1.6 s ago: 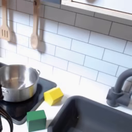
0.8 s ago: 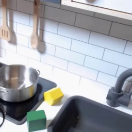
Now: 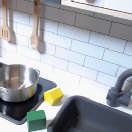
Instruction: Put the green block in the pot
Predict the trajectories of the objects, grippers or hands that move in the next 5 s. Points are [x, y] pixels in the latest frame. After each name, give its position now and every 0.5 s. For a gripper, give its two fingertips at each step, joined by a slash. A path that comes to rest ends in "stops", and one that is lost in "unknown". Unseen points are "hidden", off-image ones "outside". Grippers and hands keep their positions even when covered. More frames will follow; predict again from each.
gripper: outside outside outside/[8, 121] outside/[17, 101] [1, 84]/[22, 86] [9, 80]/[29, 81] [14, 78]/[32, 78] [11, 77]/[29, 76] [8, 78]/[26, 77] [8, 87]/[25, 87] [12, 90]/[29, 90]

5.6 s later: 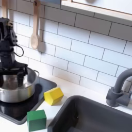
steel pot: [15, 84] [10, 82] [4, 80] [2, 78] [0, 76] [4, 78] [11, 82] [18, 85] [22, 87] stops
gripper: [3, 82]/[20, 81] outside/[12, 78] outside/[5, 76] outside/[1, 75] outside/[3, 78] outside/[13, 81] [4, 84]/[21, 83] [15, 89]/[32, 88] [20, 89]/[38, 88] [19, 83]/[37, 82] [24, 79]/[43, 79]

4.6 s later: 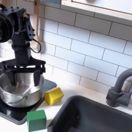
gripper: [19, 81]/[37, 81] [26, 82]/[46, 82] [36, 100]/[58, 103] [29, 113]/[52, 120] [12, 127]/outside outside outside outside stops

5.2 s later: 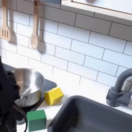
gripper: outside outside outside outside [3, 111]/[25, 119] [15, 90]/[22, 92] [22, 71]/[22, 71] [26, 52]/[26, 52] [24, 34]/[24, 34] [17, 19]/[17, 19] [10, 11]/[10, 11]

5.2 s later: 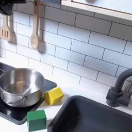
gripper: [10, 6]/[10, 6] outside outside outside outside outside outside outside [19, 0]/[19, 0] [23, 19]/[23, 19] [23, 46]/[23, 46]

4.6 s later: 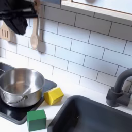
gripper: [24, 25]/[24, 25] [23, 53]/[23, 53] [15, 77]/[16, 77] [0, 93]/[15, 99] outside/[14, 118] outside/[0, 131] outside outside outside outside outside

